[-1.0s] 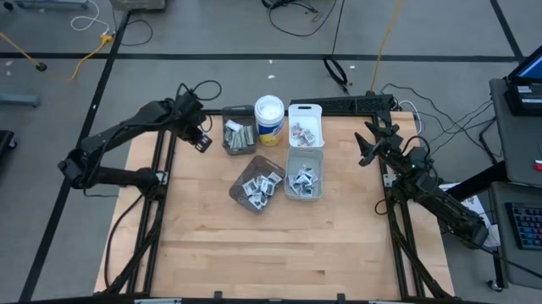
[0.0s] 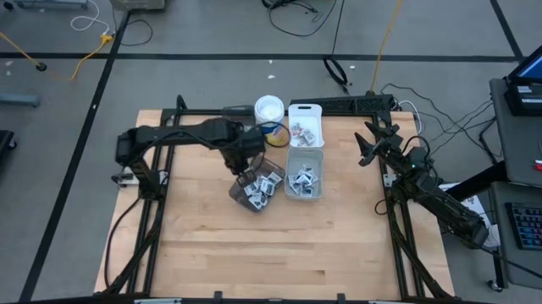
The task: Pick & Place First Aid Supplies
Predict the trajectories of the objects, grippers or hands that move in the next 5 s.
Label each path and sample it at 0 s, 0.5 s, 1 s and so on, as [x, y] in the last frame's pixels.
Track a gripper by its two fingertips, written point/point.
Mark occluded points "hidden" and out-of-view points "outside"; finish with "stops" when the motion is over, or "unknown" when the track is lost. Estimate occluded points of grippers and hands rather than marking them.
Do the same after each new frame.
dark plastic tub of metal brackets: [257, 183] [257, 183] [257, 183] [257, 183] [257, 183] [256, 183] [254, 182] [252, 181] [245, 177] stops
robot's left gripper: [241, 170]/[241, 170] [250, 178]/[250, 178] [249, 193]/[249, 193] [247, 187]/[251, 196] [262, 182]/[266, 199] [276, 192]/[276, 209] [286, 204]/[284, 210] [281, 186]/[281, 186] [271, 168]/[271, 168] [266, 165]/[266, 165] [266, 151]/[268, 158]

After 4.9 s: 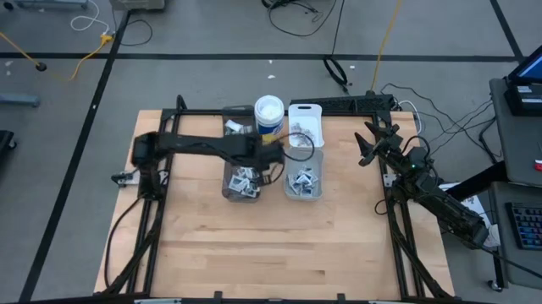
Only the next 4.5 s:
robot's left gripper: [266, 156]/[267, 160] [259, 135]/[263, 155] [225, 125]/[234, 144] [212, 140]/[220, 158] [205, 142]/[213, 160] stops

